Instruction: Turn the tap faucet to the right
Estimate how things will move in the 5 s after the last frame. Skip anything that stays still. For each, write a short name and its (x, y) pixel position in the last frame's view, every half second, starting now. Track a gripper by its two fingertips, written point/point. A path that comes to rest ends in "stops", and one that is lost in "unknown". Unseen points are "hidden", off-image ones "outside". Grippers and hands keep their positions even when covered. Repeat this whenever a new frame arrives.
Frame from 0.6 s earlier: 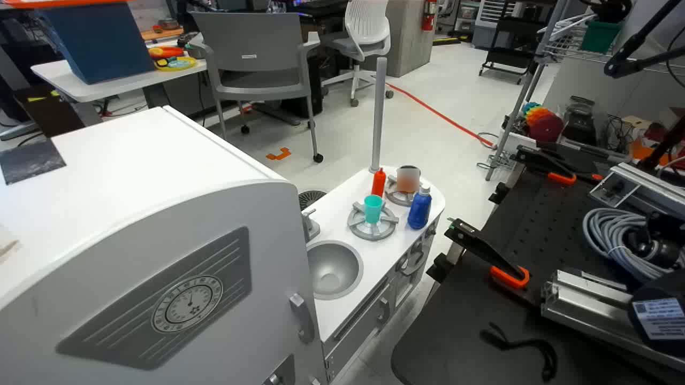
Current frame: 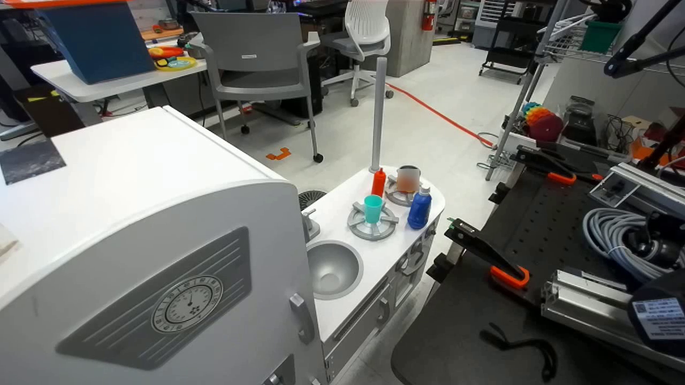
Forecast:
black robot gripper: outside outside outside (300, 142)/(348, 127) (283, 200)/(329, 188) (283, 209)/(328, 198) (283, 217)/(327, 208) (291, 216)/(334, 207) (301, 213)/(342, 205) (329, 204)/(368, 192) (370, 170)/(410, 158)

